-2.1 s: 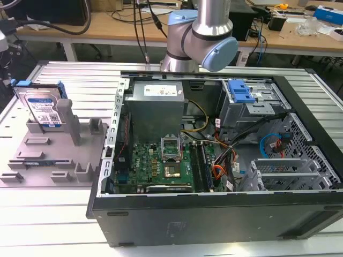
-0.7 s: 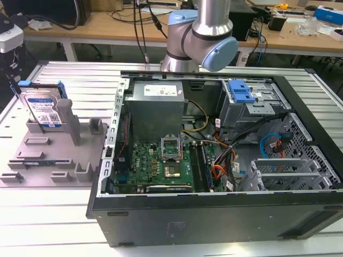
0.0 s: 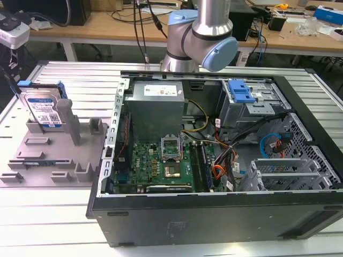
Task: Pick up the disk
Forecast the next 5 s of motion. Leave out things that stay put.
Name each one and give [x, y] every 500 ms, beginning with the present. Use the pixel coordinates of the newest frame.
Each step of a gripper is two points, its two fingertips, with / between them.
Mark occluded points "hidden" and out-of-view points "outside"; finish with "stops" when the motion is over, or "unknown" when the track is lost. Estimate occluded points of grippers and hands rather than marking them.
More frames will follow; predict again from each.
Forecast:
black robot gripper: [17, 96]/[0, 104] [18, 94]/[0, 105] [19, 93]/[1, 106] [20, 94]/[4, 107] [20, 94]/[6, 107] [22, 92]/[10, 105] [25, 88]/[13, 101] [28, 85]/[16, 97] [33, 78]/[22, 88] [32, 75]/[22, 85] [29, 76]/[19, 86]

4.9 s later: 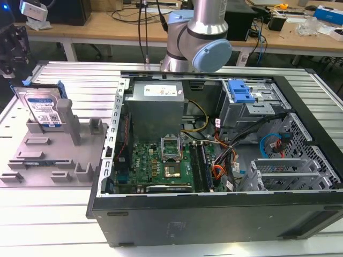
black robot gripper: [29, 76]/[19, 86] [29, 76]/[19, 86] [30, 78]/[20, 88] [31, 80]/[21, 90] [32, 82]/[22, 92] [33, 84]/[23, 94] [34, 86]/[24, 96] [34, 88]/[25, 98] stops

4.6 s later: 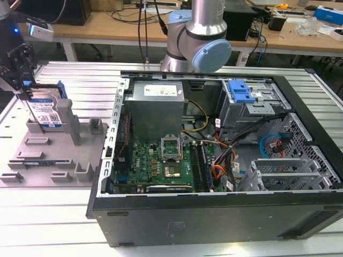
hard disk in blue caddy: [44, 106] [44, 106] [44, 106] [44, 106] [44, 106] [44, 106] [44, 105] [42, 101] [40, 97] [38, 94] [36, 88]
black robot gripper: [35, 89]/[26, 100] [35, 90]/[26, 100] [35, 91]/[26, 100] [34, 92]/[27, 100] [32, 94]/[28, 100] [32, 94]/[28, 100] [31, 92]/[27, 98] [28, 88]/[24, 94] [26, 84]/[22, 89] [23, 79]/[19, 85] [19, 72]/[15, 78]

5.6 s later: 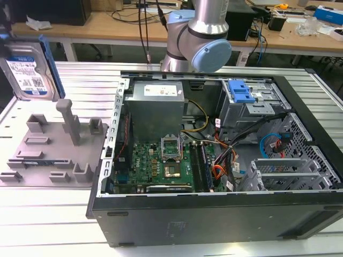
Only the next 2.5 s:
hard disk in blue caddy: [29, 70] [22, 52] [17, 39] [12, 28] stops

